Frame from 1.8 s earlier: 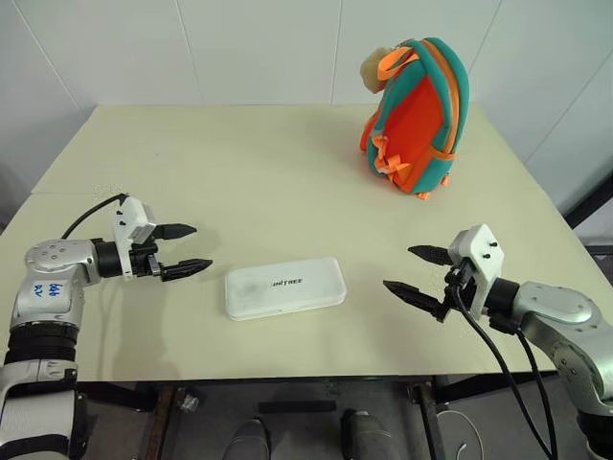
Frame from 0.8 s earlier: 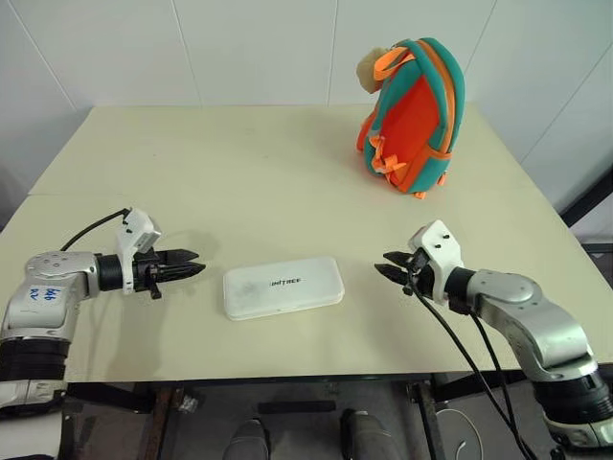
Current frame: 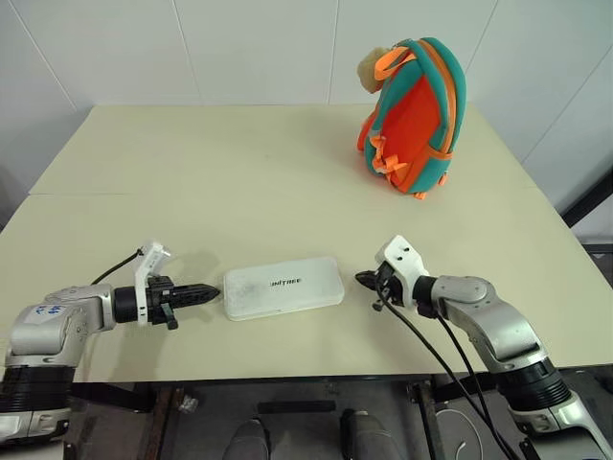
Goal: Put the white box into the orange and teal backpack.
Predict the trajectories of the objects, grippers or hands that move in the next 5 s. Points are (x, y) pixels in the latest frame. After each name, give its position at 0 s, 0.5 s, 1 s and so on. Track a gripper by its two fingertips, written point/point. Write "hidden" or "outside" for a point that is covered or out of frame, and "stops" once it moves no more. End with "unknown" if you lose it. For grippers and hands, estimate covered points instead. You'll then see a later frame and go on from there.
white box: (284, 287) (287, 287) (296, 292) (301, 295) (301, 295) (301, 295) (301, 295) (298, 294) (298, 290) (297, 272) (297, 251)
left gripper: (217, 289)/(221, 292) (226, 292)/(229, 295) (234, 295)/(237, 297) (237, 298)/(239, 300) (236, 286)/(240, 287) (233, 283)/(240, 272) (235, 291)/(243, 271) (252, 291)/(262, 273) (262, 286)/(269, 276) (261, 271)/(268, 263) (258, 253)/(265, 246)
right gripper: (356, 275)/(354, 277) (348, 284)/(346, 287) (358, 293)/(356, 296) (369, 294)/(367, 297) (383, 278)/(374, 292) (390, 264)/(373, 293) (388, 262)/(367, 292) (381, 264)/(360, 294) (380, 264)/(359, 295) (400, 229)/(377, 252) (424, 184)/(399, 199)

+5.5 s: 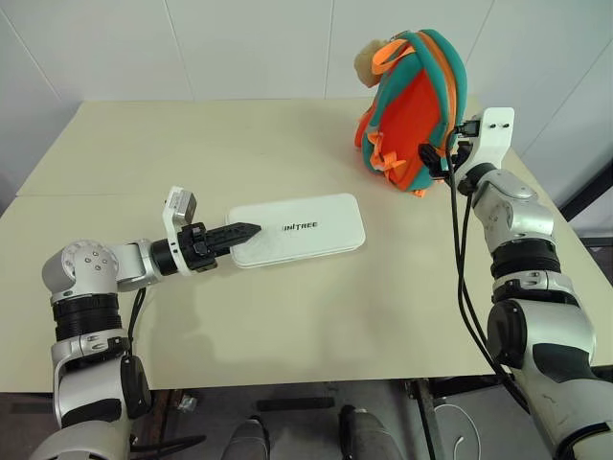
white box: (296, 230) (294, 230) (292, 229) (289, 228) (281, 218) (276, 214) (266, 209) (251, 203) (236, 197) (234, 199) (230, 196)
orange and teal backpack: (414, 113) (409, 112) (407, 114) (408, 118) (415, 149) (417, 168) (416, 173) stops
beige plush zipper charm: (374, 63) (369, 63) (369, 65) (374, 68) (378, 94) (379, 109) (377, 113) (377, 113) (377, 113) (378, 111) (365, 112)
left gripper: (256, 236)/(262, 228) (255, 236)/(261, 228) (253, 235)/(258, 227) (251, 234)/(257, 226) (242, 226)/(247, 218) (235, 222)/(240, 213) (227, 218)/(231, 209) (213, 213)/(217, 204) (200, 209)/(203, 199) stops
right gripper: (448, 139)/(420, 146) (438, 144)/(425, 149) (435, 150)/(430, 154) (436, 155)/(432, 159) (445, 191)/(441, 193) (455, 215)/(430, 222) (440, 213)/(402, 222) (411, 199)/(375, 206) (383, 184)/(347, 189) (379, 155)/(347, 159) (363, 132)/(343, 133)

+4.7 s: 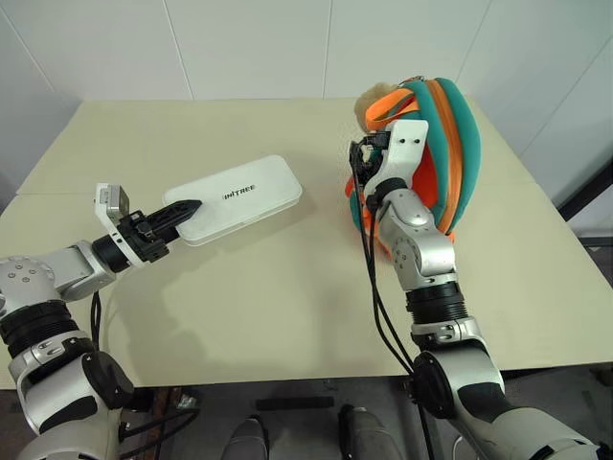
white box: (234, 199) (227, 195) (200, 177) (197, 169) (156, 120) (174, 164) (167, 201) (182, 220) (235, 204) (289, 216) hidden
orange and teal backpack: (417, 172) (411, 172) (372, 196) (340, 232) (345, 231) (349, 233) (351, 230) (352, 231) (352, 230) (349, 228) (347, 228)
beige plush zipper charm: (378, 109) (356, 114) (288, 167) (251, 246) (261, 252) (267, 258) (270, 252) (269, 258) (261, 252) (259, 249) (268, 252)
left gripper: (199, 212)/(202, 202) (193, 207)/(196, 197) (170, 190)/(172, 180) (168, 185)/(170, 173) (109, 161)/(111, 148) (117, 192)/(120, 182) (121, 210)/(125, 207) (135, 214)/(142, 226) (198, 186)/(201, 208) (266, 201)/(265, 220) (307, 214)/(306, 232)
right gripper: (382, 140)/(351, 144) (351, 127)/(338, 126) (317, 178)/(309, 175) (328, 270)/(319, 275) (332, 267)/(325, 271) (337, 264)/(329, 268) (340, 262)/(332, 264) (338, 263)/(330, 266) (336, 261)/(329, 264) (332, 259)/(324, 262) (329, 256)/(322, 259)

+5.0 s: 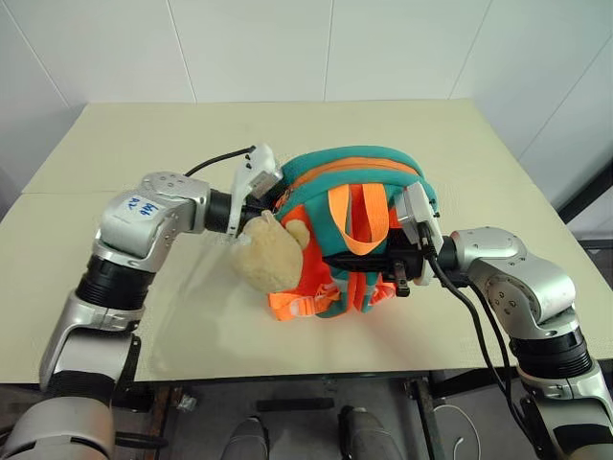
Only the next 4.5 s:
beige plush zipper charm: (268, 252) (266, 262) (276, 261) (294, 246) (251, 206) (229, 210) (228, 238) (241, 271) (235, 254) (239, 265)
left gripper: (307, 214)/(306, 232) (234, 228)/(228, 270) (267, 231)/(273, 289) (279, 235)/(284, 259) (236, 199)/(241, 215) (217, 204)/(221, 217) (218, 231)/(222, 243) (233, 262)/(237, 275) (217, 238)/(232, 265) (184, 191)/(199, 228)
right gripper: (329, 256)/(322, 259) (329, 257)/(321, 260) (329, 258)/(321, 261) (328, 256)/(320, 259) (327, 262)/(319, 265) (329, 267)/(321, 270) (330, 268)/(323, 271) (332, 268)/(325, 271) (382, 252)/(370, 297) (505, 248)/(483, 286)

